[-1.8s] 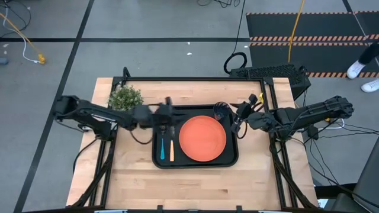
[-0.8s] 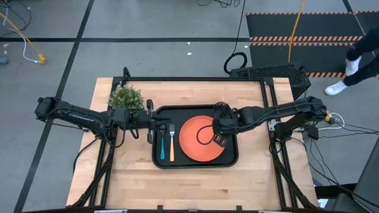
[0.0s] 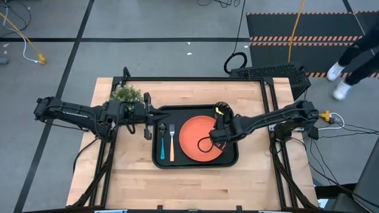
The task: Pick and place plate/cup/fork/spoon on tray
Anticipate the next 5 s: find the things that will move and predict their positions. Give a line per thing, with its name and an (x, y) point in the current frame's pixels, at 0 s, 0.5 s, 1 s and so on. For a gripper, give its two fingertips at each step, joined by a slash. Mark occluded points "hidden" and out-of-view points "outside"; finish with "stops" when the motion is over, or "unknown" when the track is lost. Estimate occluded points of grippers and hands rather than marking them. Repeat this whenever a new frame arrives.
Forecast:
robot's right gripper: (226, 133)/(229, 129) (224, 135)/(227, 132) (227, 138)/(231, 133) (222, 139)/(227, 134) (223, 139)/(227, 135) (220, 142)/(225, 138) (217, 146)/(222, 142) (216, 144)/(220, 139) (214, 140)/(218, 134) (207, 136)/(210, 128) (216, 130)/(219, 123)

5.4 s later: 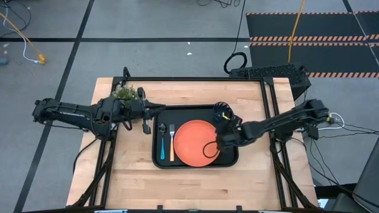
robot's right gripper: (219, 134)/(222, 128) (215, 136)/(218, 131) (215, 134)/(216, 131) (213, 137)/(213, 137) (216, 138)/(216, 138) (213, 133)/(213, 133) (208, 137)/(208, 137) (209, 139)/(209, 139) (210, 138)/(210, 138) (211, 136)/(211, 136) (211, 135)/(211, 135)

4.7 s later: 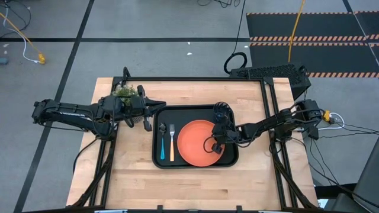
robot's left gripper: (166, 103)/(166, 104) (166, 103)/(166, 104) (166, 103)/(166, 104) (167, 103)/(167, 105) (167, 104)/(167, 105) (171, 107)/(171, 108) (174, 109)/(174, 110) (172, 111)/(172, 112) (152, 115)/(152, 116) (148, 118)/(148, 119) (141, 120)/(141, 121)
robot's right gripper: (211, 136)/(211, 136) (211, 134)/(211, 134) (204, 136)/(204, 136) (201, 138)/(201, 138) (199, 139)/(199, 139) (186, 130)/(186, 130) (187, 131)/(187, 131) (189, 131)/(189, 131) (221, 124)/(221, 124) (229, 126)/(229, 126) (232, 128)/(232, 128)

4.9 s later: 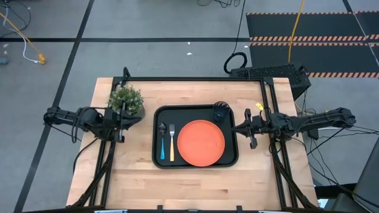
robot's left gripper: (142, 119)/(142, 120) (140, 121)/(140, 122) (142, 124)/(142, 125) (143, 125)/(143, 126) (144, 126)/(144, 127) stops

